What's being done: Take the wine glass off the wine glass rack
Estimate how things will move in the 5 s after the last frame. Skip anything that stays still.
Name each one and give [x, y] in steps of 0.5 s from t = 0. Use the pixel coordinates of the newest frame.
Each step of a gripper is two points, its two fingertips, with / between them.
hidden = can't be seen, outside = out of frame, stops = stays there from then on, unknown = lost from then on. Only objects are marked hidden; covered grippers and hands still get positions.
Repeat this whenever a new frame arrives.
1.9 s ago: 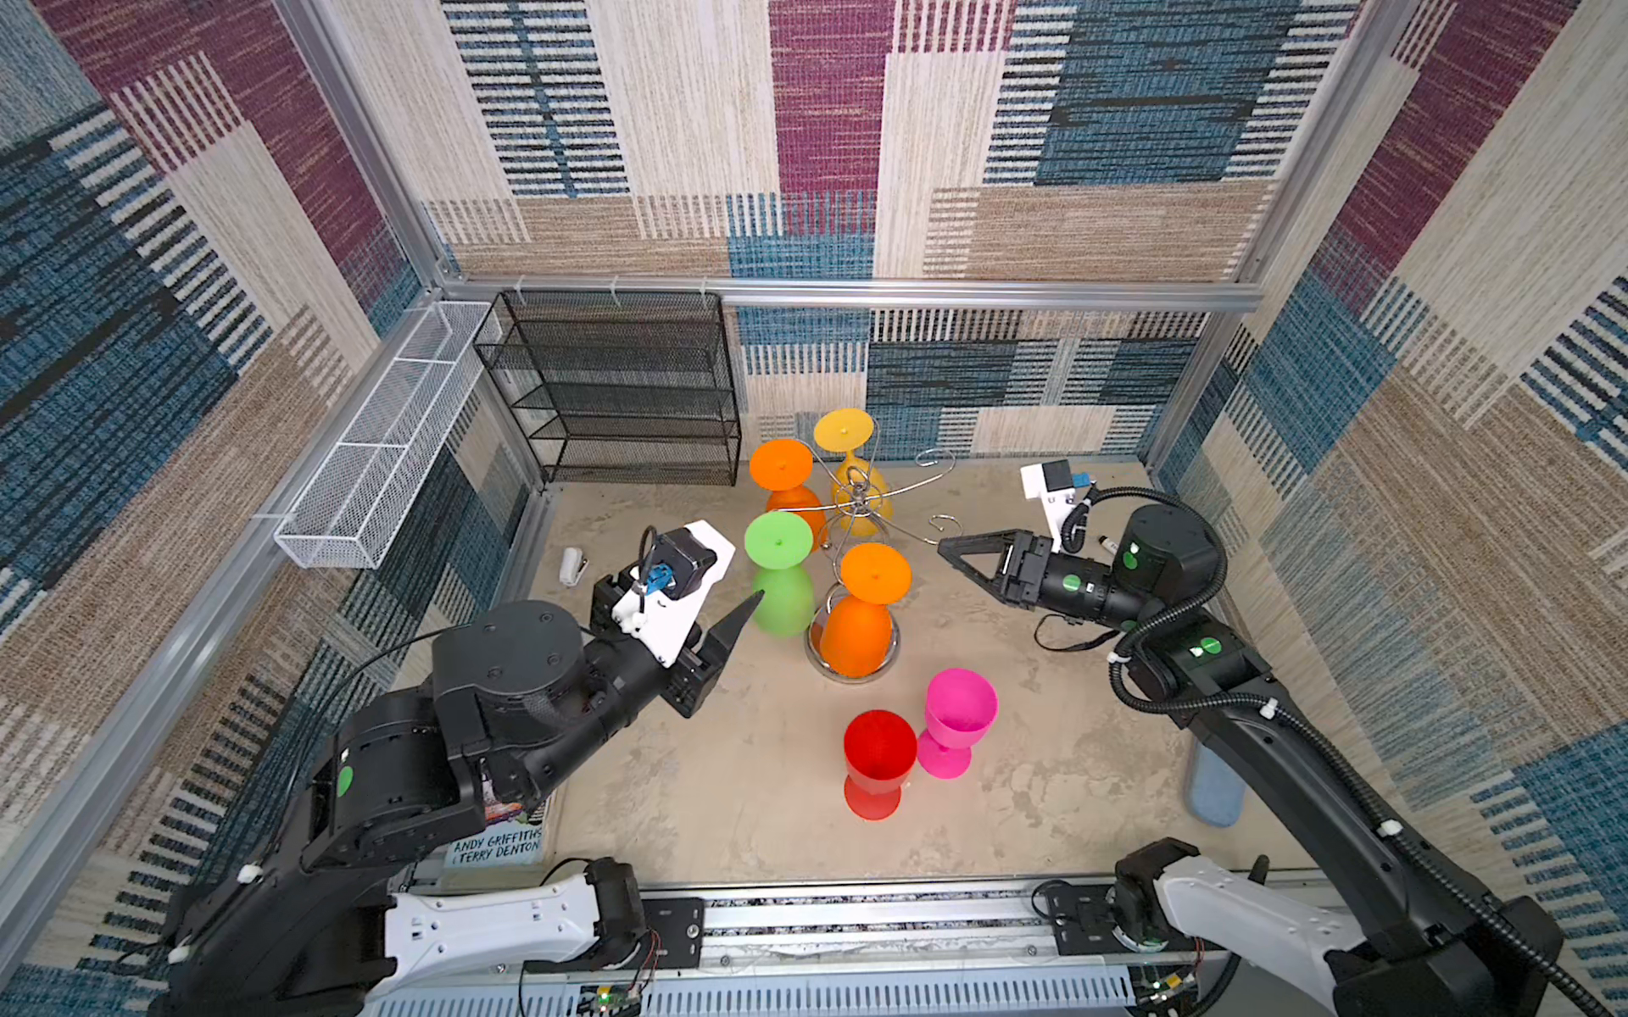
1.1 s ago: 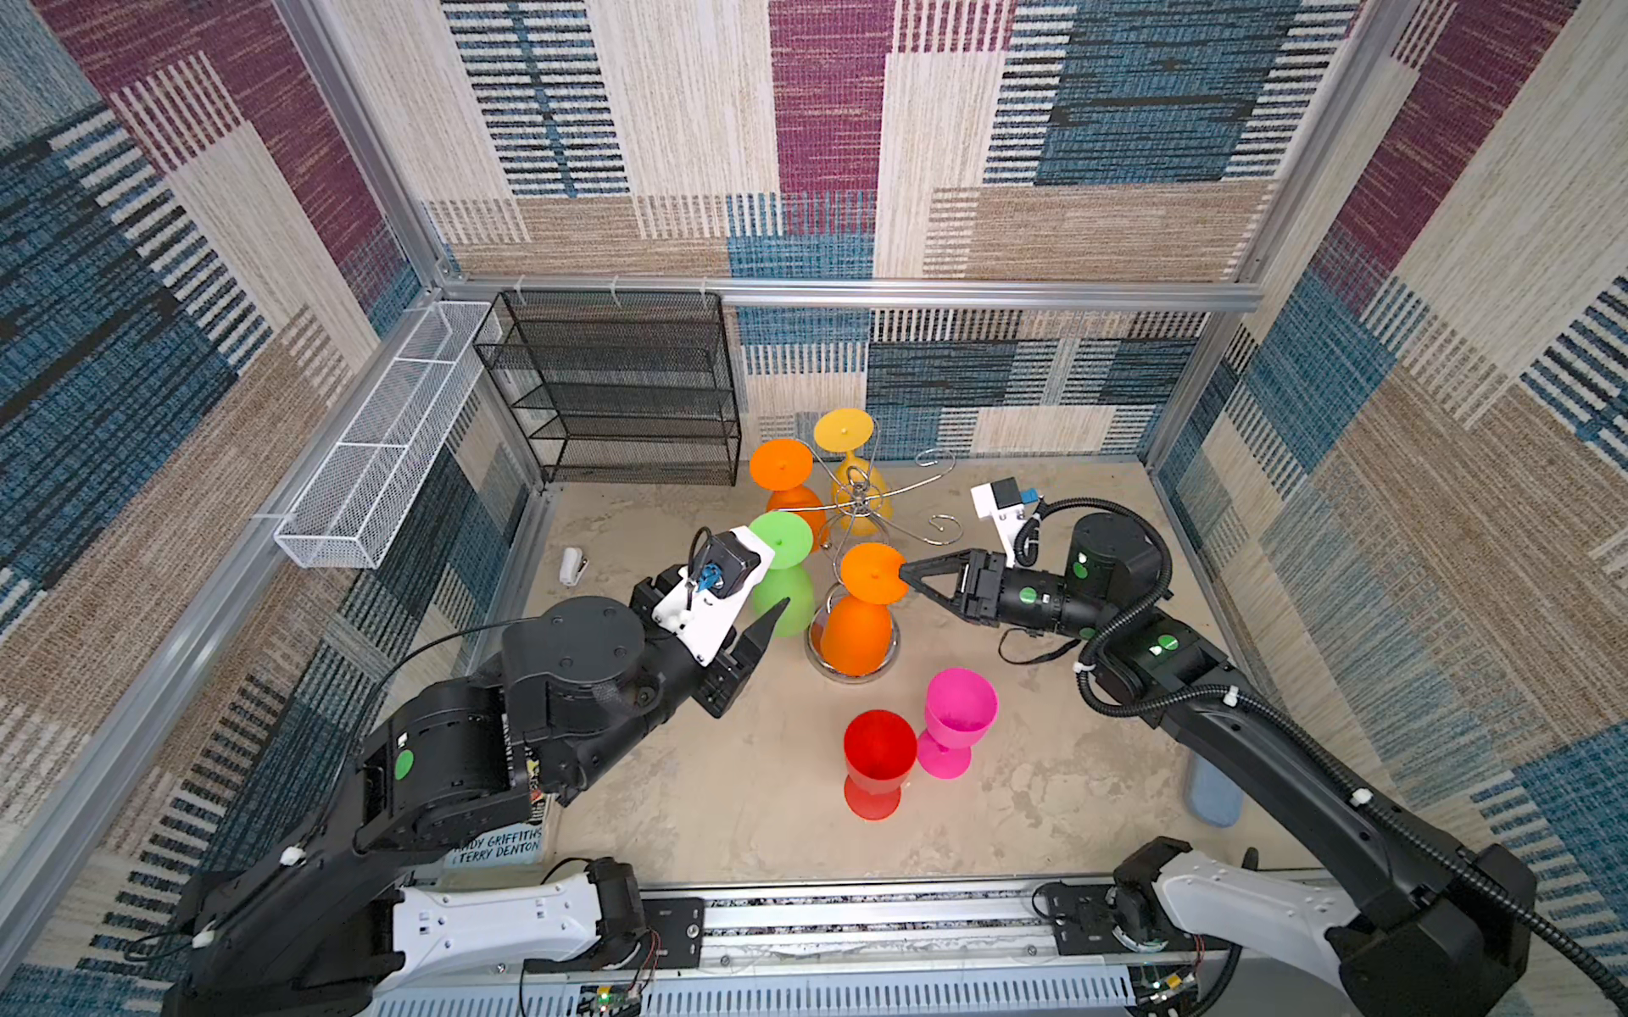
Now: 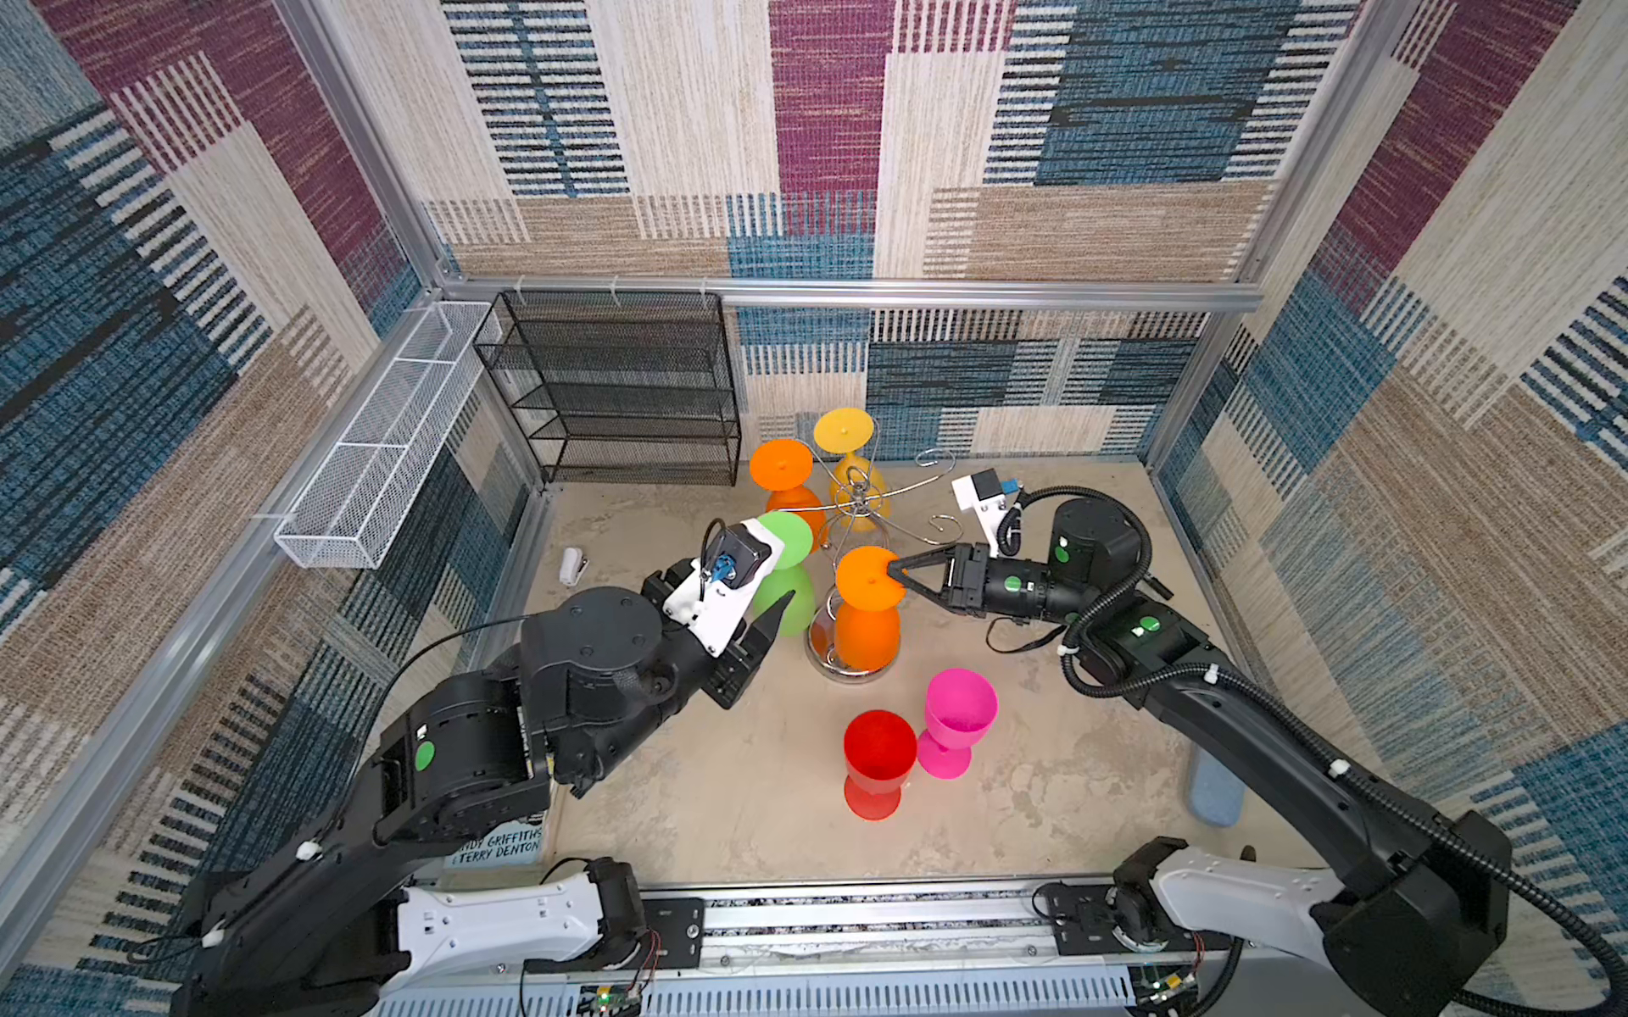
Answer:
orange wine glass: [867, 610] [865, 591] [865, 589] [856, 586] [850, 578] [862, 559] [895, 567] [936, 575] [989, 549] [1021, 477] [975, 434]
robot's left gripper: [750, 560]/[790, 595] [752, 561]/[792, 595] [744, 565]/[784, 599] [742, 567]/[781, 600] [736, 569]/[776, 601] [735, 571]/[775, 604] [745, 570]/[783, 604] [753, 568]/[790, 601] [760, 564]/[797, 596] [781, 549]/[816, 578] [807, 506]/[840, 532]
robot's right gripper: [888, 569]/[890, 571] [886, 557]/[886, 557] [887, 556]/[888, 556] [871, 559]/[871, 559] [862, 546]/[862, 546] [876, 524]/[877, 525] [913, 534]/[914, 535] [961, 550]/[961, 550] [1015, 529]/[1016, 529] [1064, 466]/[1065, 466] [1031, 438]/[1030, 438]

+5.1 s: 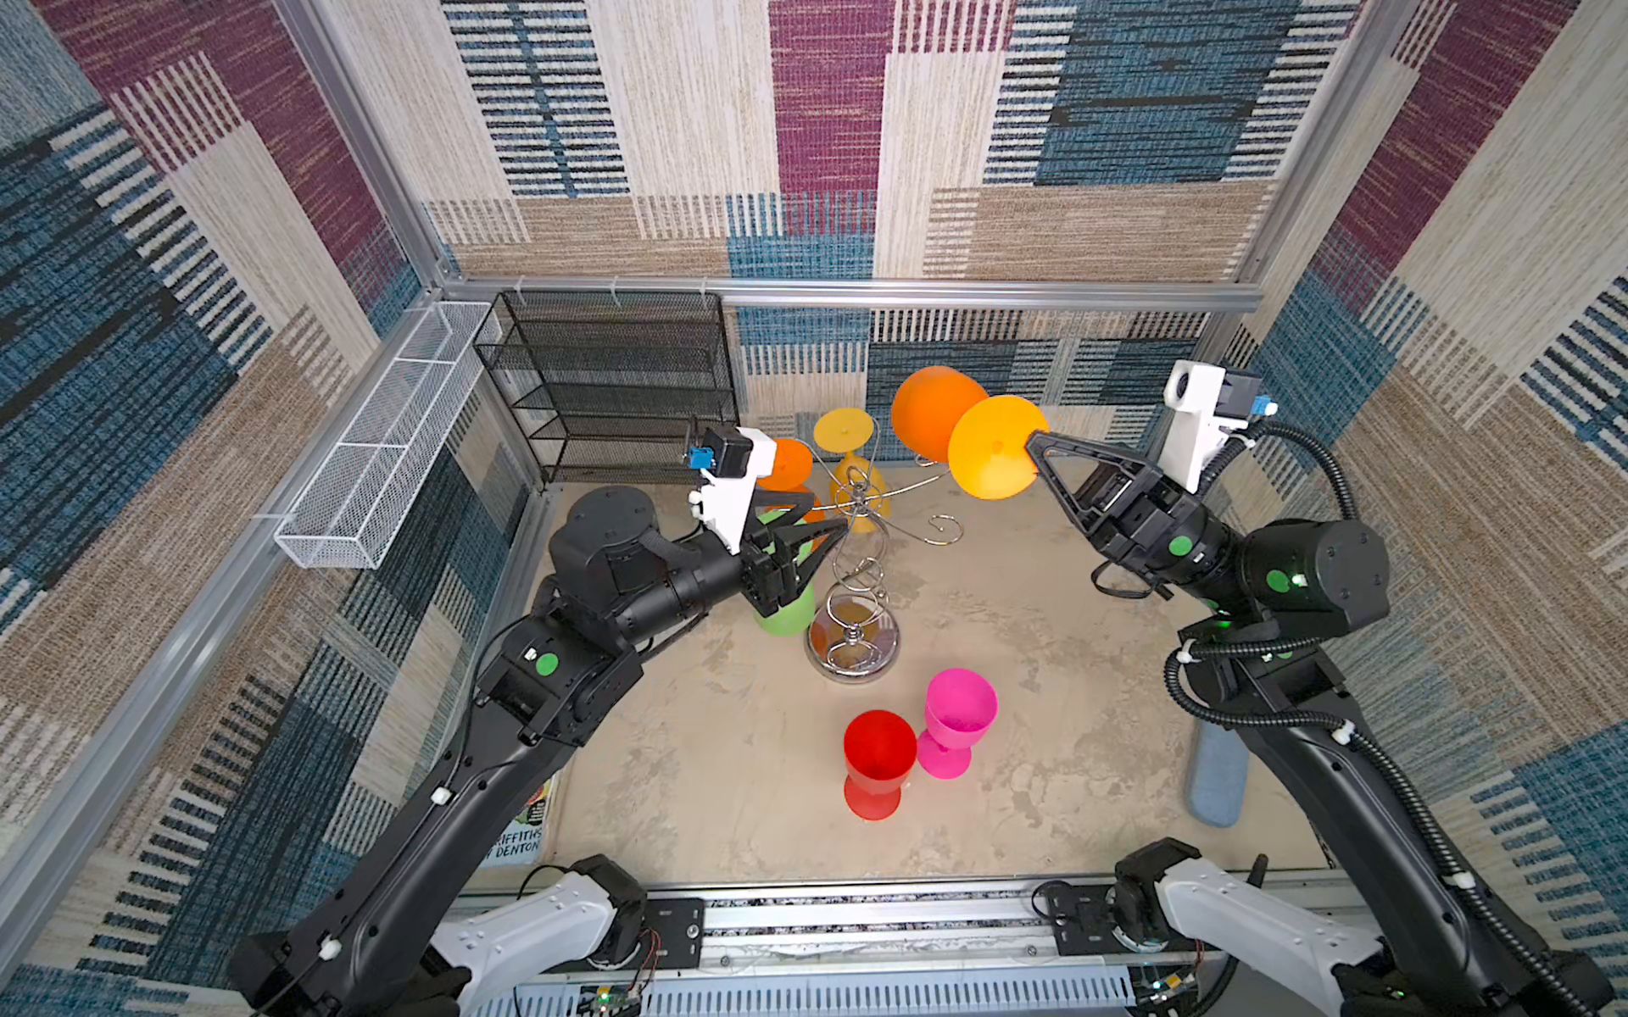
orange wine glass: [961, 427] [930, 444] [906, 454] [892, 453] [877, 453] [863, 460] [852, 469] [750, 501] [657, 551] [655, 607] [703, 678]
robot's left gripper: [812, 498]/[843, 523] [814, 451]/[826, 468] [835, 452]/[835, 472] [833, 451]/[830, 461] [826, 458]/[824, 462] [825, 472]/[824, 474] [815, 483]/[815, 486] [727, 531]/[729, 534] [639, 567]/[643, 568] [651, 622]/[654, 623] [700, 687]/[702, 688]
robot's right gripper: [1031, 439]/[1030, 439] [1018, 460]/[1016, 459] [1001, 469]/[1000, 468] [994, 459]/[993, 458] [997, 448]/[980, 442] [997, 442]/[977, 438] [1025, 430]/[1019, 430] [1047, 435]/[1059, 439] [1042, 449]/[1059, 455] [1032, 457]/[1050, 464] [1022, 463]/[1040, 472]

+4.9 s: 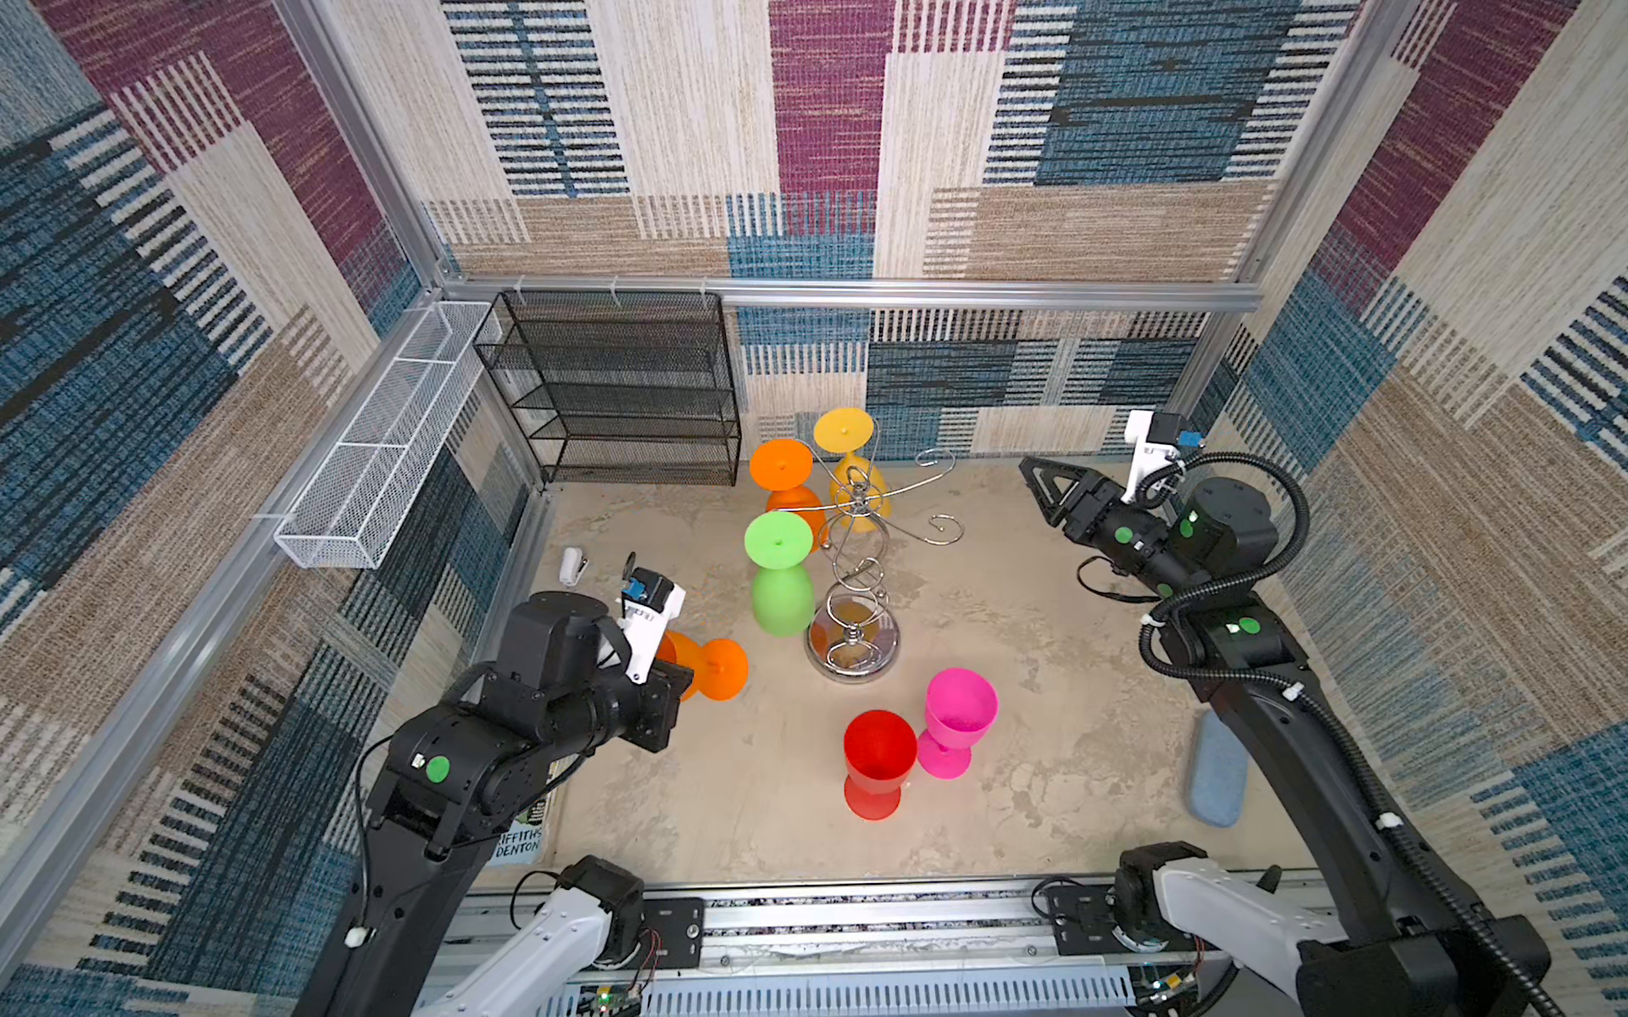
orange wine glass: [692, 666] [745, 727] [781, 734] stops
robot's left gripper: [690, 675]/[693, 676] [747, 730]/[749, 732] [786, 740]/[788, 742] [808, 753]/[811, 755] [813, 755]/[818, 759] [811, 735]/[828, 750] [771, 689]/[795, 709] [733, 607]/[767, 617] [750, 591]/[761, 570] [761, 570]/[766, 549] [765, 557]/[768, 544]
robot's right gripper: [1024, 462]/[1043, 470] [1015, 468]/[1033, 477] [1011, 475]/[1029, 485] [1010, 482]/[1028, 492] [1011, 485]/[1029, 494] [1009, 489]/[1028, 498] [1006, 491]/[1024, 501] [1005, 497]/[1022, 506] [1007, 502]/[1024, 511] stops

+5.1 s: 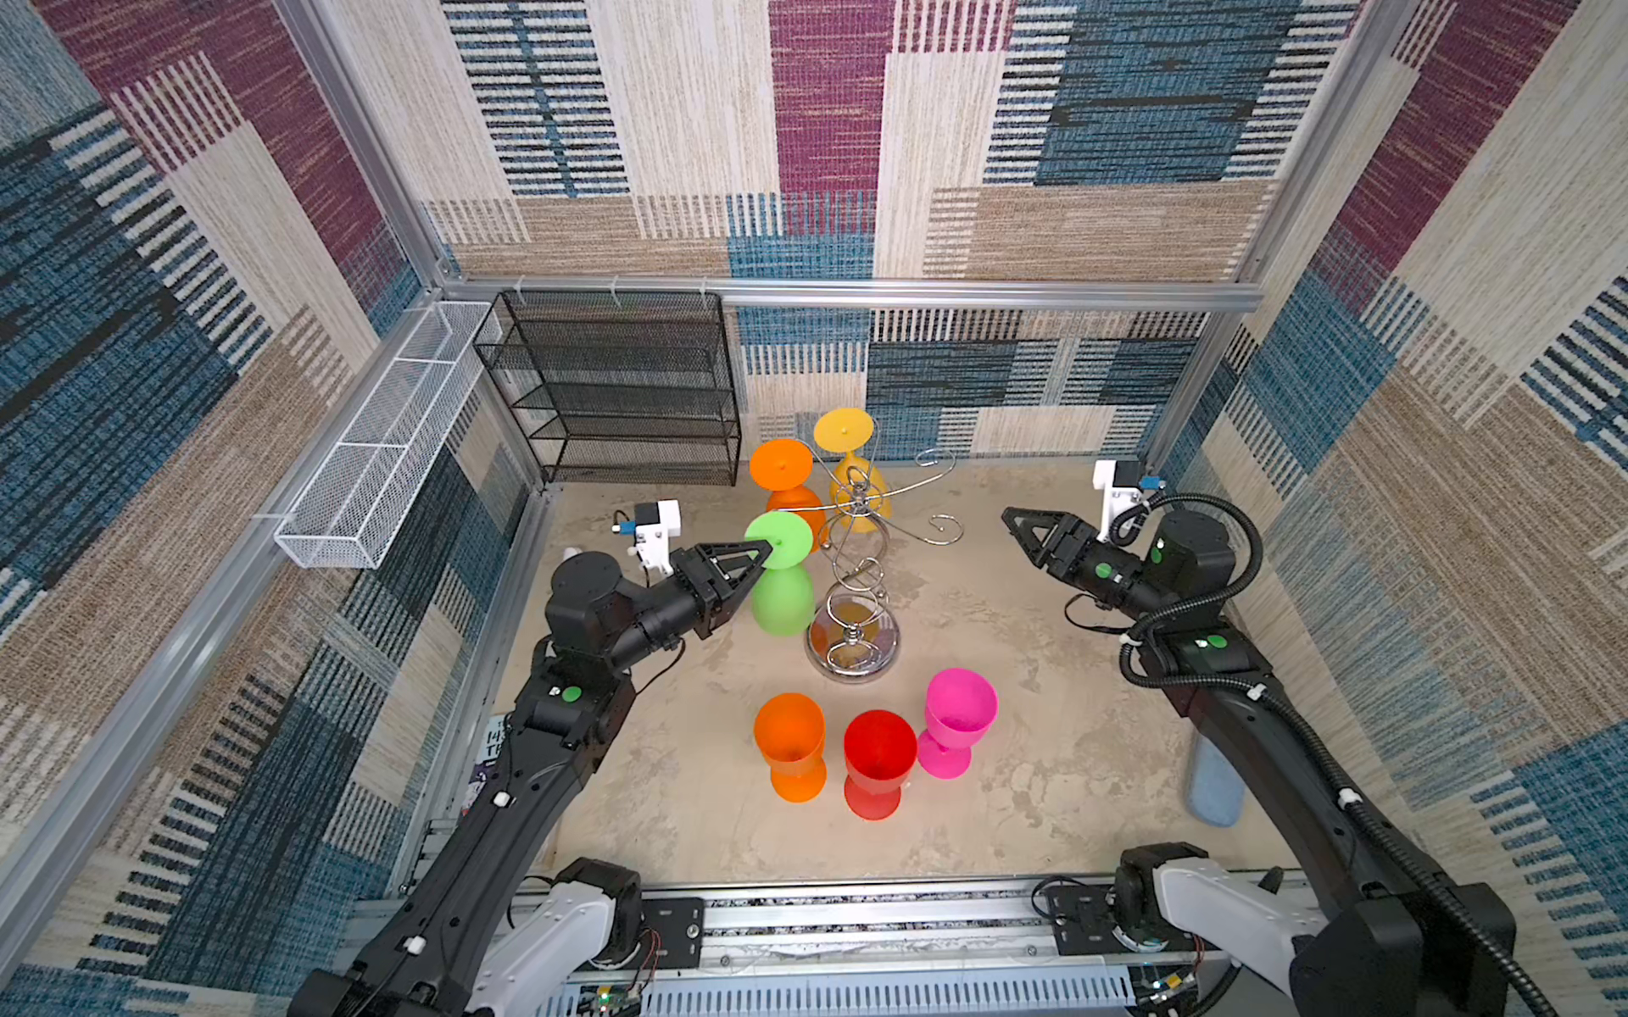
green wine glass: [781, 577] [772, 573] [765, 552] [767, 543] [779, 531] [802, 548] [816, 571] [800, 594] [794, 536] [855, 455] [923, 445]
robot's left gripper: [765, 558]/[768, 546] [760, 557]/[761, 555] [751, 549]/[752, 548] [753, 530]/[753, 528] [763, 522]/[764, 520] [791, 540]/[791, 538] [801, 567]/[802, 565] [780, 598]/[780, 597] [764, 561]/[764, 561] [800, 474]/[799, 474] [864, 473]/[863, 473]

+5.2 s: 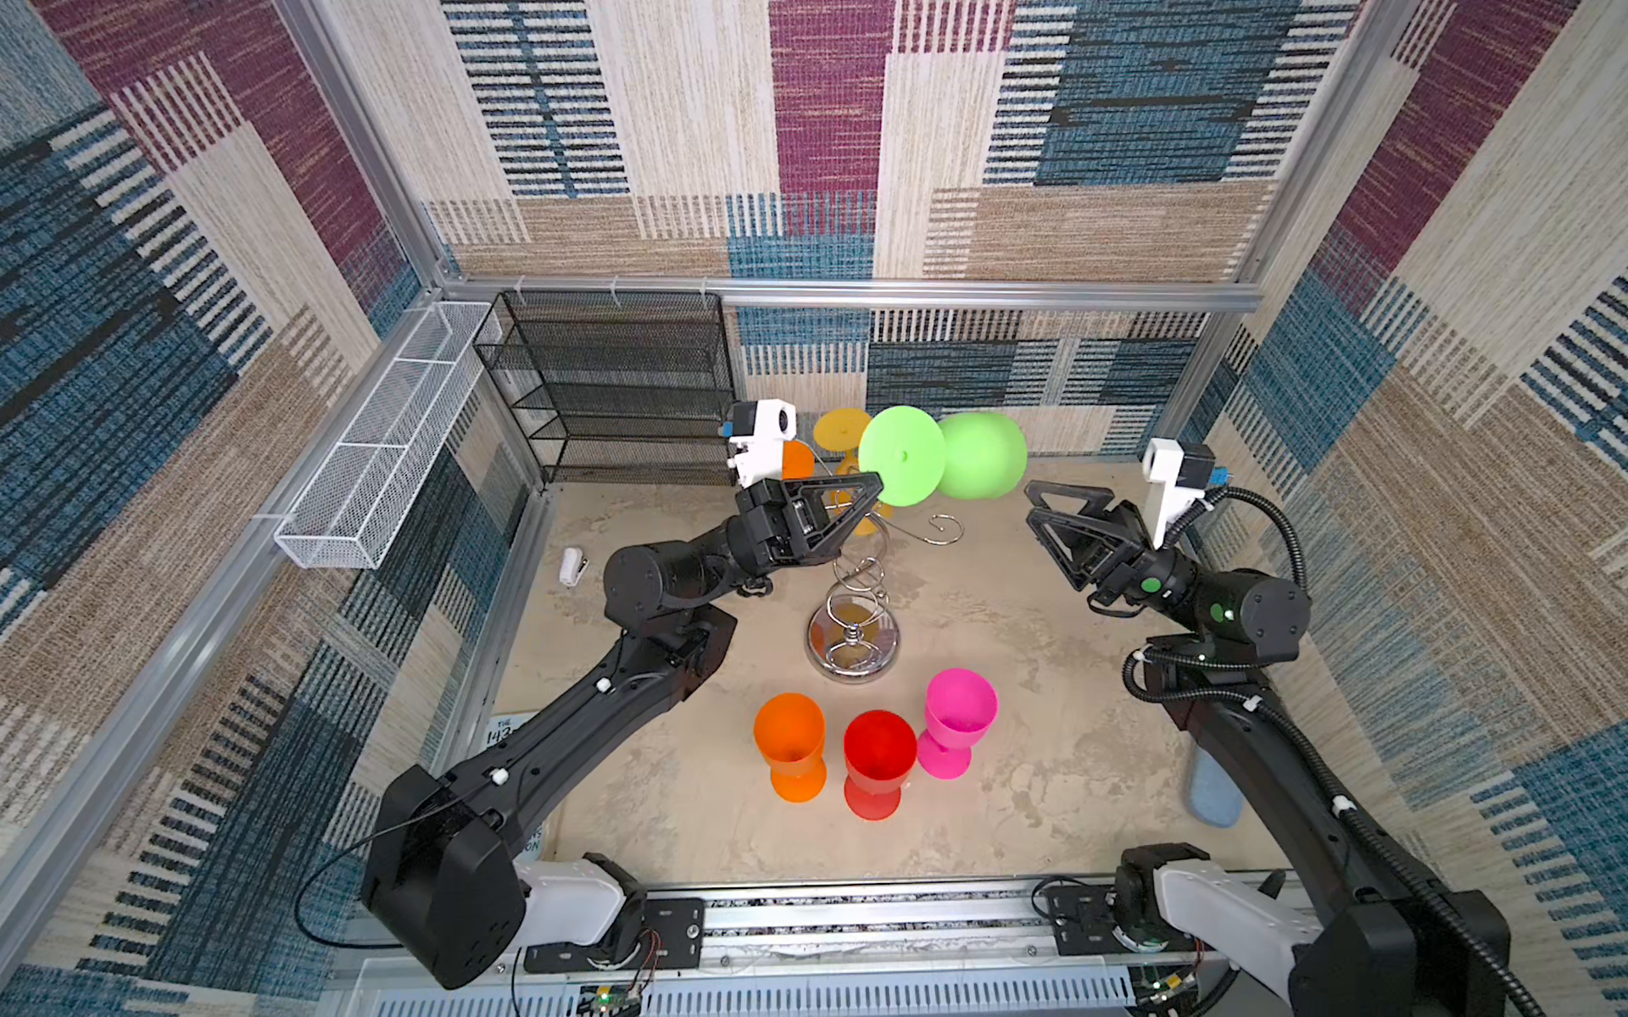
green wine glass: [951, 455] [969, 460] [981, 465] [995, 467] [1039, 419] [1093, 375] [1058, 492] [1007, 595] [996, 643] [986, 636] [978, 634]
robot's left gripper: [880, 481]/[878, 480] [897, 483]/[895, 482] [907, 486]/[906, 486] [903, 470]/[896, 467] [920, 481]/[899, 471] [932, 499]/[912, 495] [896, 537]/[899, 551] [880, 562]/[887, 577] [871, 570]/[878, 584] stops
robot's right gripper: [1033, 512]/[1030, 487] [1030, 501]/[1026, 478] [1030, 504]/[1025, 486] [1038, 517]/[1036, 507] [1046, 470]/[1046, 469] [1111, 381]/[1112, 381] [1058, 511]/[1059, 511] [983, 602]/[985, 602] [980, 643]/[981, 643] [969, 637]/[972, 636] [965, 628]/[975, 626]

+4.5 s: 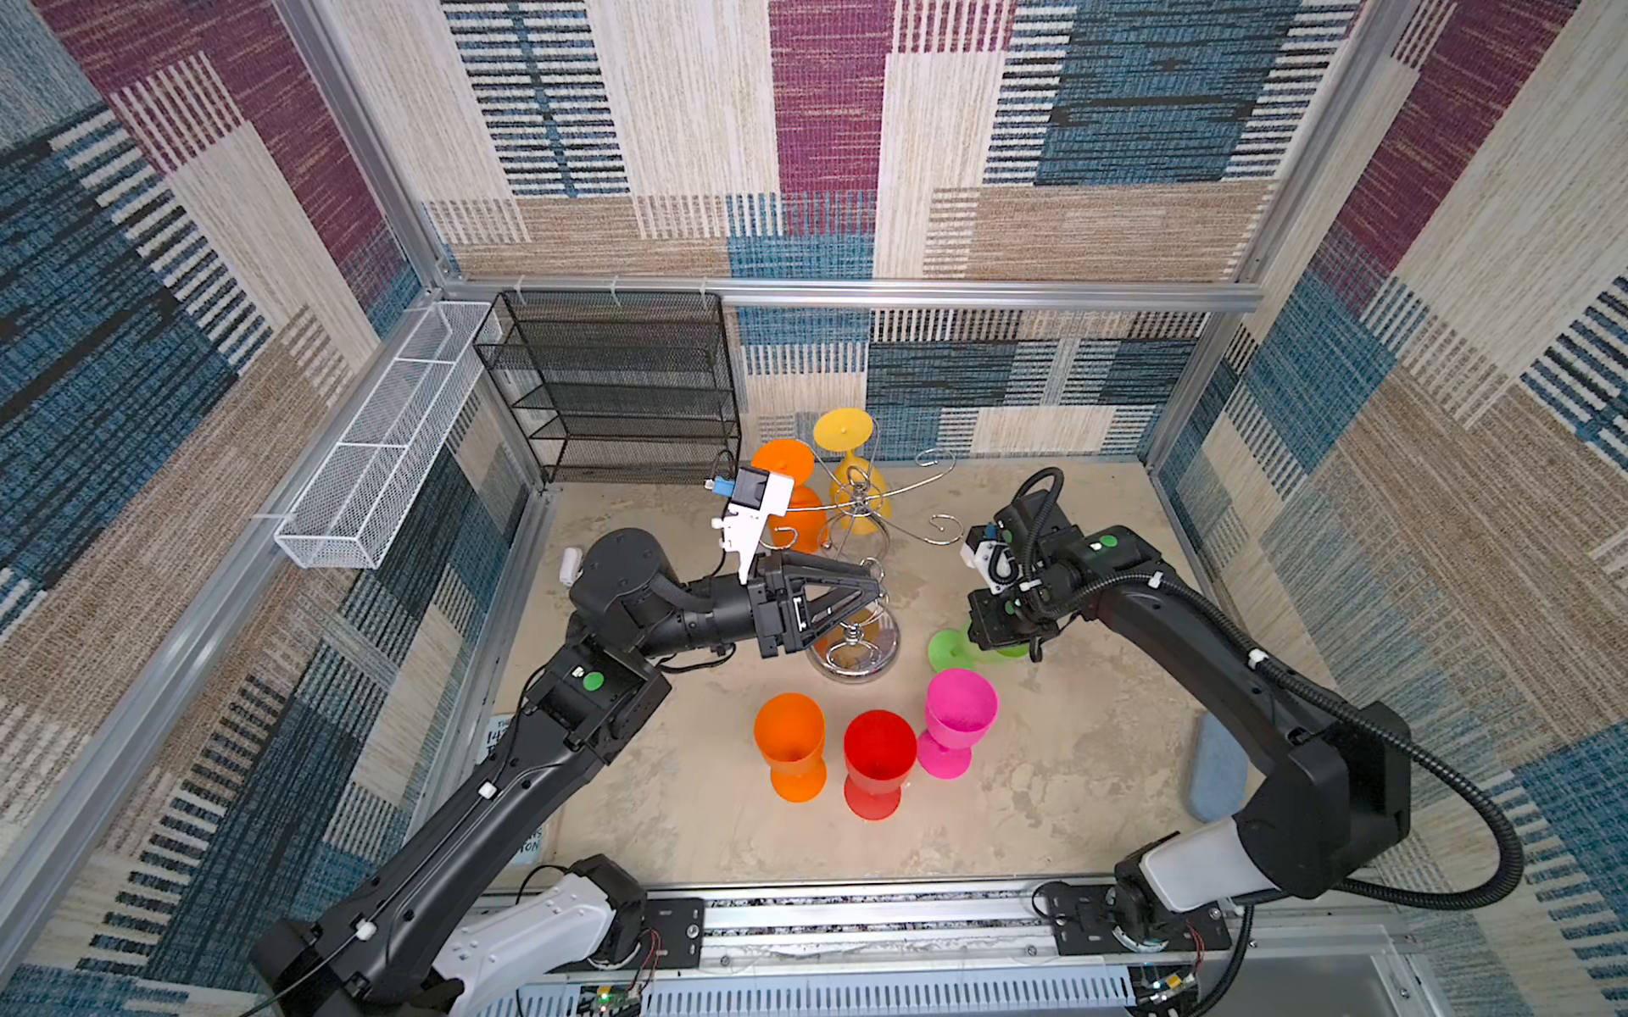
dark orange wine glass: [791, 501] [791, 501] [791, 501] [791, 501] [791, 501] [791, 501] [788, 497] [783, 491] [779, 485] [783, 472] [781, 460]
robot's left gripper: [868, 573]/[875, 587] [868, 573]/[875, 586] [868, 574]/[875, 587] [847, 556]/[855, 568] [731, 489]/[742, 483] [733, 491]/[743, 477] [750, 474]/[757, 460] [767, 468]/[771, 457] [769, 464]/[770, 462] [762, 452]/[762, 450] [763, 440]/[763, 439]
robot's right gripper: [970, 637]/[973, 636] [966, 628]/[976, 627] [958, 627]/[972, 624] [967, 615]/[983, 613] [1016, 554]/[1045, 555] stops

